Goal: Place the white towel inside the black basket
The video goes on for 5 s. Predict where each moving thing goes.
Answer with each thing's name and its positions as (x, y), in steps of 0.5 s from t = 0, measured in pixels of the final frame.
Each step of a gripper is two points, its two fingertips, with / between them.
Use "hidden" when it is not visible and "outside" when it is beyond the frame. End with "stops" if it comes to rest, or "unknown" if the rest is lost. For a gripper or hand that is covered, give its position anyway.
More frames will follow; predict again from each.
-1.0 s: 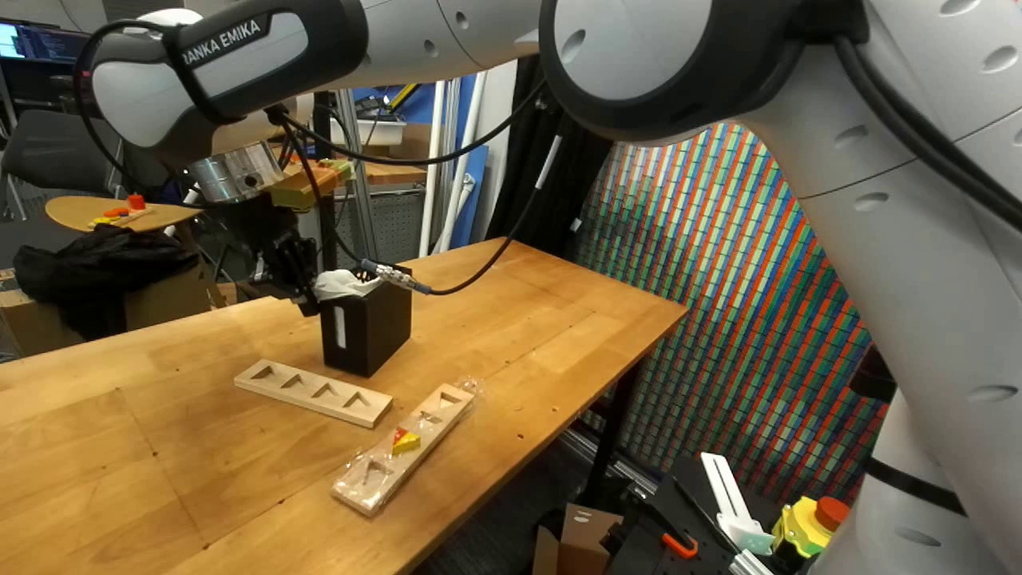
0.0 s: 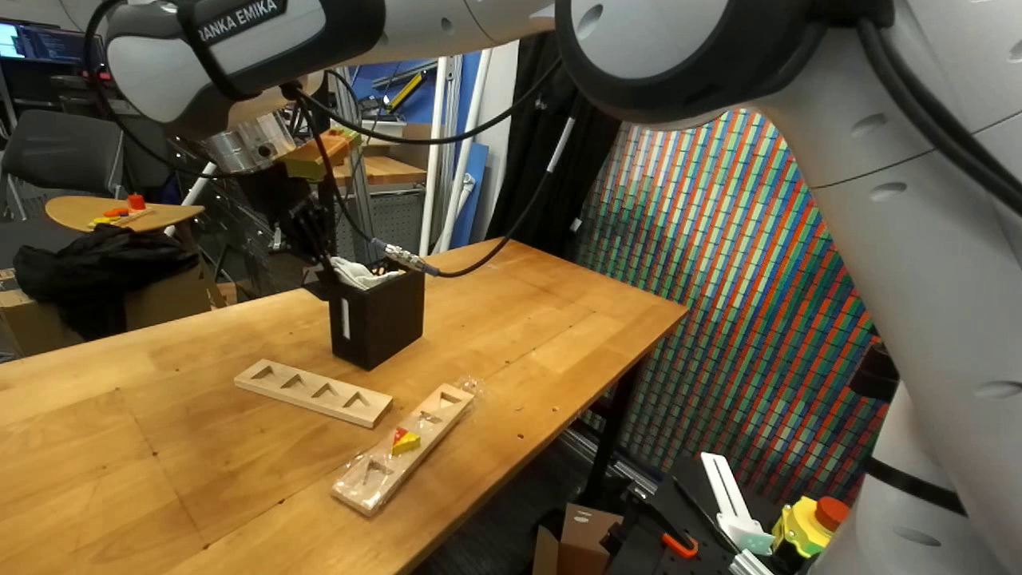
gripper: (332, 279)/(331, 279) (349, 270)/(349, 271) (368, 274)/(368, 274) (369, 286)/(369, 287) (374, 286)/(373, 286) (380, 288)/(380, 288) (375, 288)/(375, 288) (377, 290)/(376, 290) (373, 289)/(373, 289) (373, 267)/(372, 267) (379, 272)/(378, 272)

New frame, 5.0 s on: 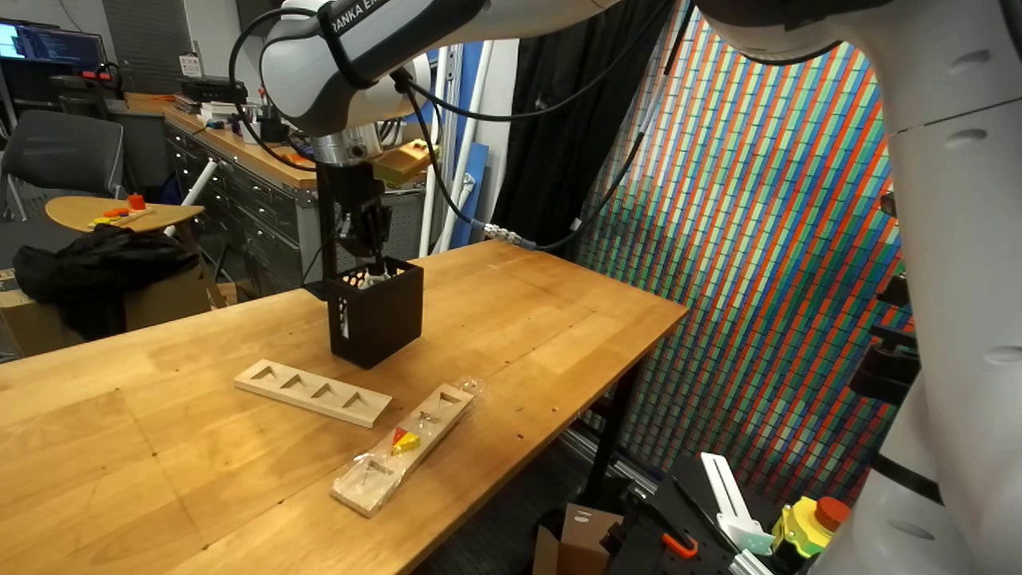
gripper: (379, 272)/(378, 272) (376, 285)/(376, 285) (373, 298)/(373, 298) (370, 302)/(370, 303) (371, 308)/(371, 308) (374, 311)/(374, 311) (374, 309)/(373, 310) (376, 289)/(376, 289) (392, 253)/(391, 254) (400, 240)/(392, 245) (401, 240)/(392, 246)

